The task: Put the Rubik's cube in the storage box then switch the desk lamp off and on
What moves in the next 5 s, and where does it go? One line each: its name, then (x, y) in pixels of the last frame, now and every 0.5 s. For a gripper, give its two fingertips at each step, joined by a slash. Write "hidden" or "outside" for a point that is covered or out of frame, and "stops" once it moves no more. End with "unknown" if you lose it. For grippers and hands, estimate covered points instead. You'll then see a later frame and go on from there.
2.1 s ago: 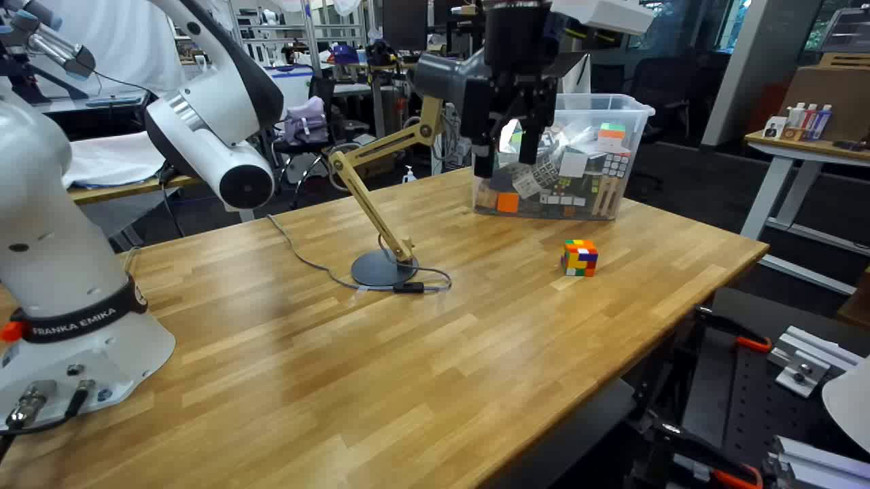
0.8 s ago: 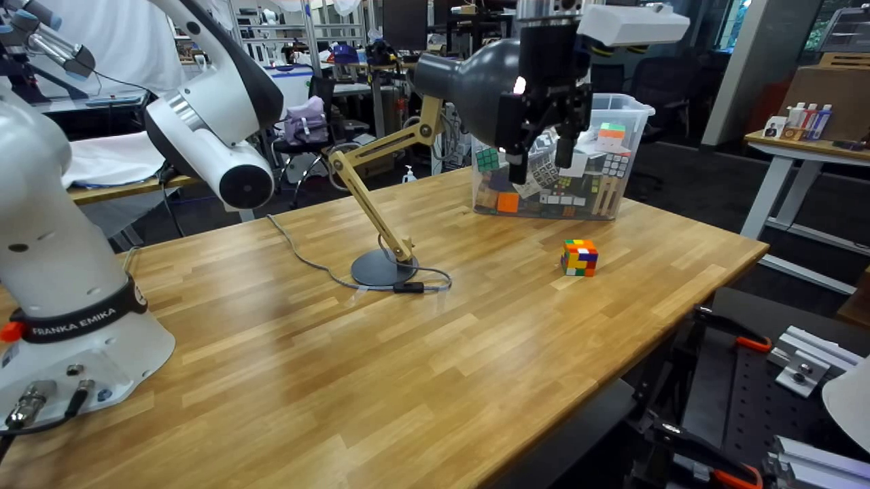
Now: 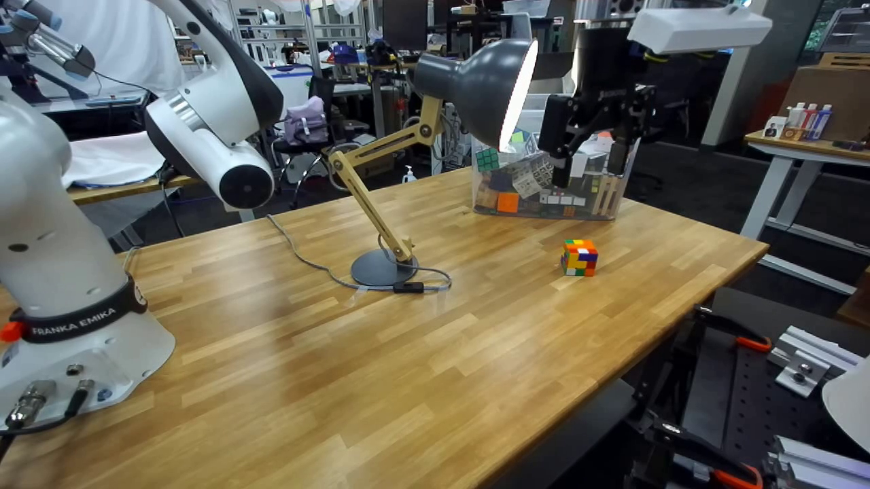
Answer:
gripper: (610, 171)/(561, 184) (615, 172)/(565, 184) (636, 188)/(585, 197) (638, 197)/(587, 205) (638, 197)/(587, 205) (642, 200)/(590, 207) (649, 226)/(597, 230) (645, 230)/(593, 235) (640, 227)/(589, 230) (615, 238)/(567, 239) (605, 242)/(559, 242)

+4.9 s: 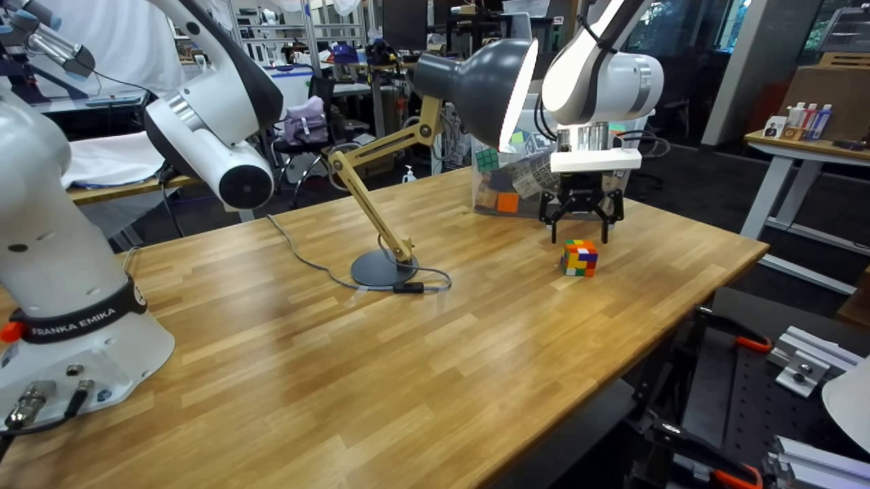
multicolored Rubik's cube: (579, 258) (579, 258) (579, 258) (579, 258) (580, 258) (582, 257) (583, 245) (583, 228) (583, 211) (580, 177) (578, 157)
gripper: (602, 241)/(556, 242) (613, 242)/(568, 243) (610, 244)/(565, 245) (609, 248)/(565, 250) (610, 251)/(566, 253) (600, 257)/(571, 258) (600, 255)/(570, 256) (598, 240)/(569, 241) (601, 216)/(571, 217) (596, 173)/(567, 172) (593, 158)/(563, 155)

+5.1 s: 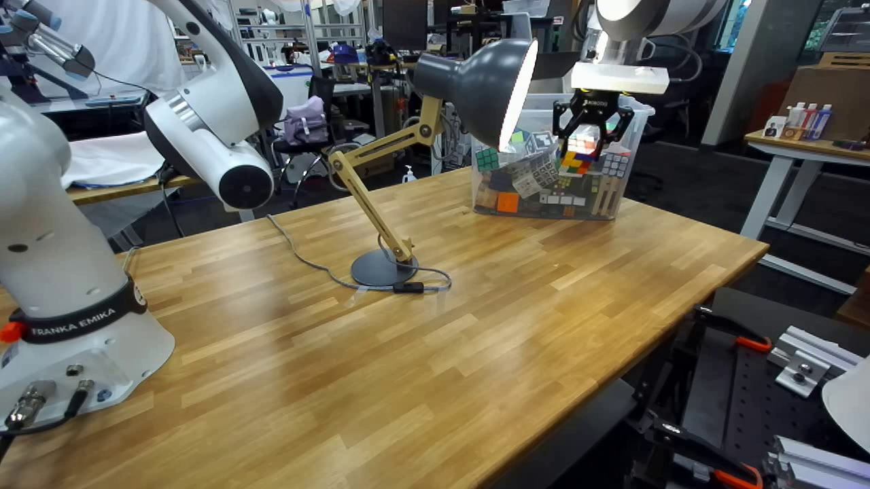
multicolored Rubik's cube: (578, 156) (581, 159) (581, 161) (579, 159) (574, 93) (577, 77) (580, 68) (580, 68) (578, 69) (570, 82) (578, 91)
gripper: (593, 158)/(564, 155) (597, 162)/(568, 159) (596, 163)/(566, 160) (596, 163)/(566, 160) (585, 99)/(558, 92) (591, 77)/(567, 67) (591, 77)/(566, 67) (591, 78)/(566, 68) (588, 79)/(565, 70) (579, 91)/(557, 83) (588, 101)/(565, 95)

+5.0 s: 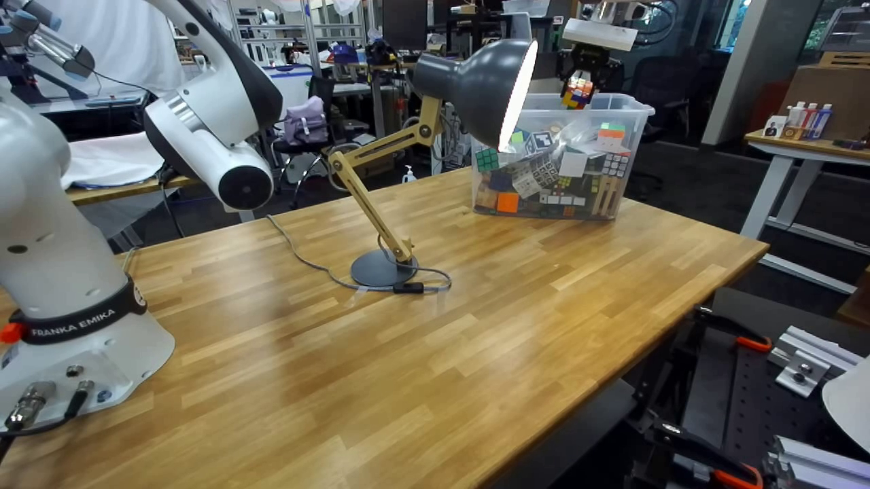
multicolored Rubik's cube: (578, 91) (579, 100) (576, 110) (573, 120) (574, 126) (579, 140) stops
gripper: (588, 101)/(565, 95) (589, 110)/(566, 106) (588, 119)/(564, 116) (584, 123)/(559, 121) (586, 122)/(557, 119) (591, 120)/(555, 117) (591, 103)/(555, 97) (594, 72)/(558, 64) (609, 69)/(571, 58) (617, 89)/(576, 78) (623, 107)/(581, 97)

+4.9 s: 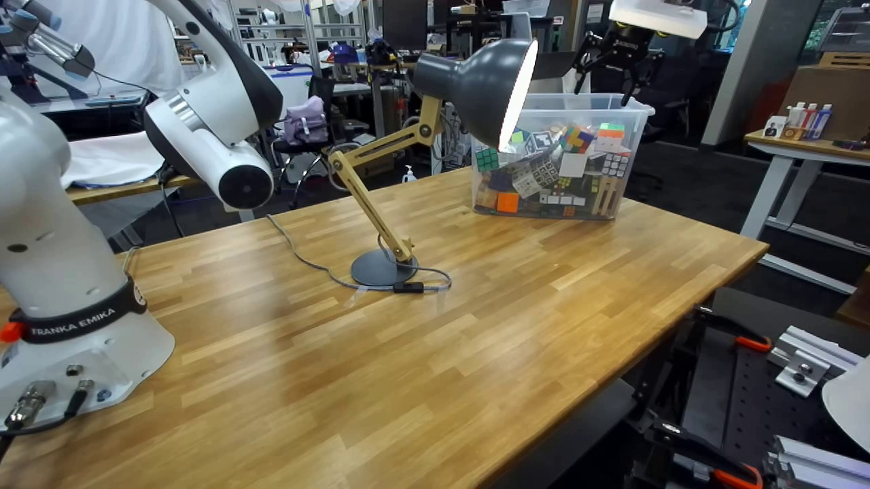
gripper: (622, 103)/(579, 93) (633, 141)/(589, 134) (638, 165)/(593, 159) (640, 166)/(594, 161) (637, 170)/(591, 172) (620, 172)/(574, 179) (606, 162)/(562, 168) (599, 167)/(555, 172) (580, 195)/(535, 202) (557, 216)/(521, 233) (543, 223)/(517, 248)

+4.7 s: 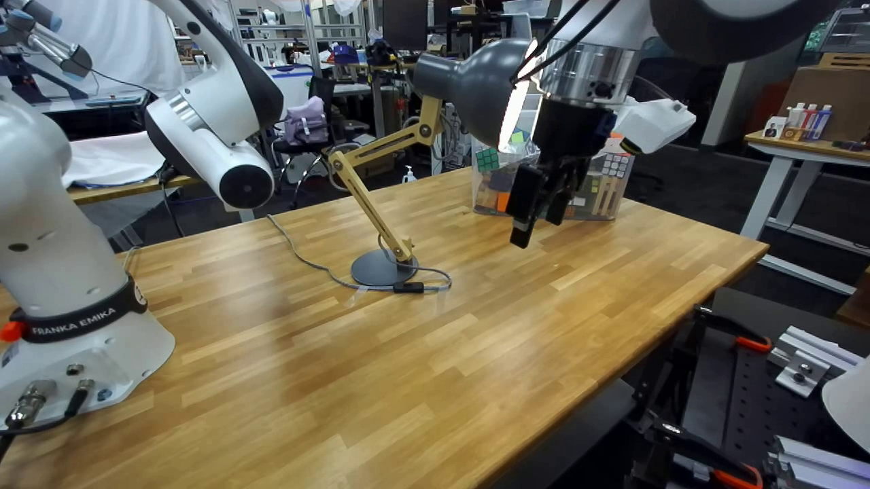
gripper: (549, 221)/(519, 242) (543, 223)/(517, 248) (542, 229)/(516, 256) (524, 272)/(507, 317) (476, 253)/(472, 298) (447, 244)/(453, 279) (450, 223)/(466, 250) (449, 240)/(460, 255) (430, 255)/(431, 256) (421, 265)/(421, 265) (419, 267)/(419, 268)

